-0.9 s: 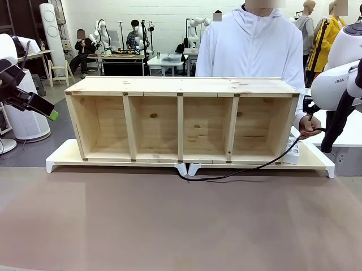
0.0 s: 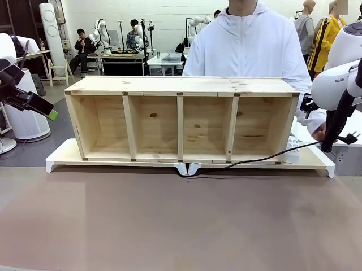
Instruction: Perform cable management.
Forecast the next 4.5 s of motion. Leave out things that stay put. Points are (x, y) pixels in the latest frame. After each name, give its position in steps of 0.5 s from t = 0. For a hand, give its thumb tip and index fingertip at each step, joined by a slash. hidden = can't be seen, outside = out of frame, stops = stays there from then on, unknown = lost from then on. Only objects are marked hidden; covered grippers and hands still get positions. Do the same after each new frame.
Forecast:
black power cable with plug: (270, 157) (273, 168) (273, 199) (275, 211) (281, 202) (287, 198) stops
human hand: (329, 138)/(335, 139) (353, 150)/(360, 150) outside outside outside (294, 134)/(303, 135) (293, 136)/(300, 139) (291, 138)/(297, 142) (291, 136)/(296, 137) (291, 136)/(295, 137)

